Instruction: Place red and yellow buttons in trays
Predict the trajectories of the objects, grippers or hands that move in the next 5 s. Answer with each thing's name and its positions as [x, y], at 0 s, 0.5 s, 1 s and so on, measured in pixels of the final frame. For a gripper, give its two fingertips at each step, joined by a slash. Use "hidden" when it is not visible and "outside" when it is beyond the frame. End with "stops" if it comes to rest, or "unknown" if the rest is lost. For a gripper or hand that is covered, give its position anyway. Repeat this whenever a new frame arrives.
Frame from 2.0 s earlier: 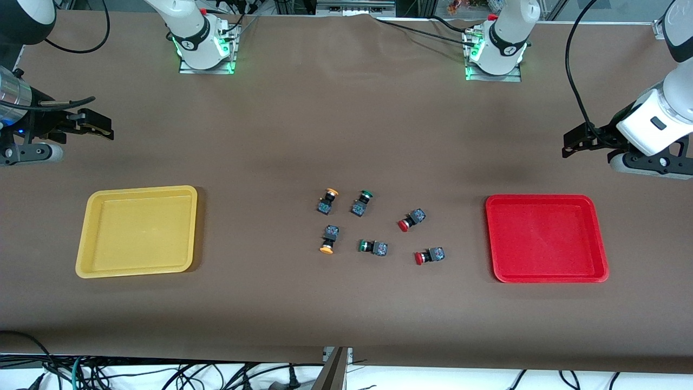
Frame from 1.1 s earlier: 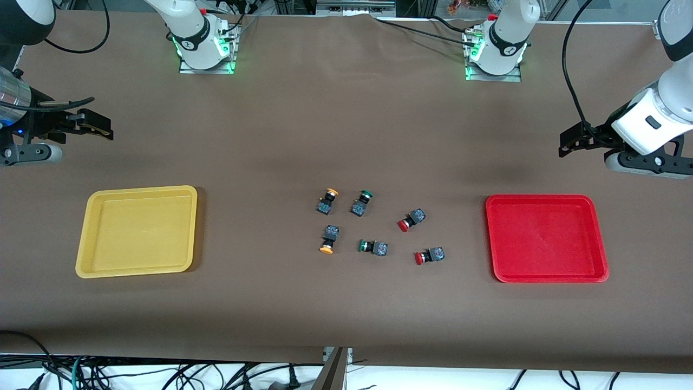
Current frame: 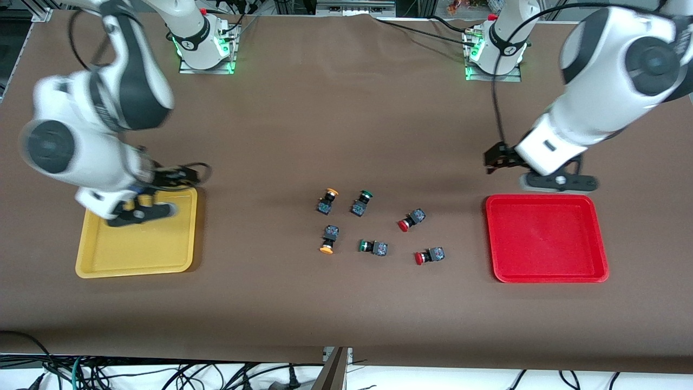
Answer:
yellow push button: [327, 202] [327, 202] [327, 202] [327, 202] [327, 202] [325, 203] [295, 210] [218, 220] [143, 225] [112, 230] [112, 233]
red push button: [430, 256] [430, 256] [430, 256] [430, 256] [430, 256] [430, 256] [431, 257] [434, 260] [441, 262] [470, 255] hidden
robot's left gripper: [487, 170]/[526, 173] [440, 191]/[476, 197] [434, 205]/[466, 223] [434, 215]/[460, 239] [435, 226]/[457, 251] [424, 236]/[443, 261] [423, 245]/[441, 269] [431, 254]/[441, 267] [434, 257]/[444, 269] [482, 243]/[493, 256] [521, 225]/[534, 234]
robot's right gripper: [158, 192]/[195, 185] [234, 202]/[267, 203] [286, 202]/[314, 209] [305, 198]/[332, 206] [308, 201]/[333, 208] [318, 205]/[329, 208] [294, 218]/[306, 219] [208, 228]/[221, 228] [133, 229]/[147, 227] [105, 235]/[118, 232] [101, 241]/[125, 235]

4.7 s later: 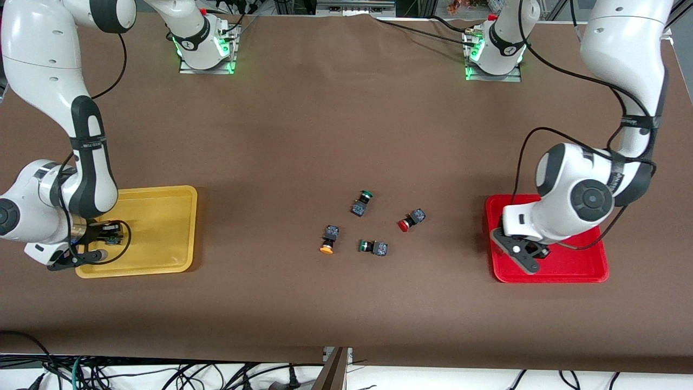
yellow push button: [329, 239] [329, 239] [329, 239] [329, 239] [329, 239] [329, 239] [329, 240] [315, 248] [302, 256] [255, 257] [189, 250]
robot's left gripper: [504, 236]/[516, 248] [519, 220]/[533, 226] [507, 228]/[521, 227] [506, 233]/[523, 230] [507, 237]/[536, 232] [497, 222]/[528, 226] [463, 206]/[487, 226] [429, 199]/[448, 223] [425, 199]/[442, 224] [406, 204]/[422, 228] [405, 214]/[419, 232]
robot's right gripper: [106, 238]/[120, 235] [108, 245]/[138, 237] [166, 249]/[195, 242] [232, 234]/[262, 234] [271, 222]/[301, 226] [300, 223]/[329, 229] [311, 225]/[339, 231] [318, 229]/[334, 232] [306, 243]/[319, 244] [244, 248]/[258, 248] [179, 242]/[193, 240]

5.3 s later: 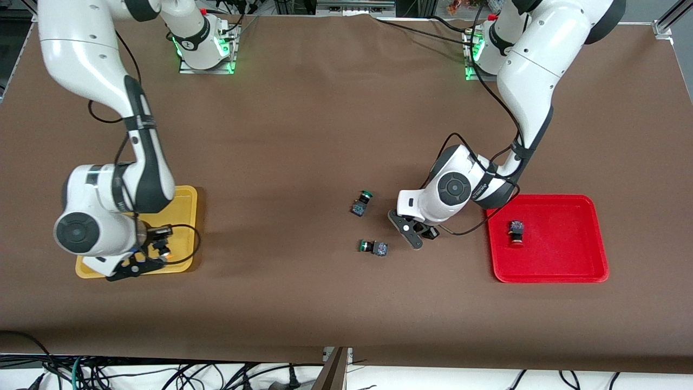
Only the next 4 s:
robot's left gripper: [408, 220]/[416, 229] [430, 219]/[438, 228] [509, 221]/[518, 232] [553, 228]/[565, 235] [536, 236]/[548, 238] [540, 239]/[568, 243] [583, 205]/[622, 209] [591, 163]/[633, 168] [576, 136]/[621, 143]
robot's right gripper: [149, 238]/[163, 235] [141, 227]/[155, 224] [132, 229]/[152, 224] [103, 225]/[138, 217] [81, 206]/[120, 197] [36, 167]/[83, 156] [47, 137]/[91, 129] stops

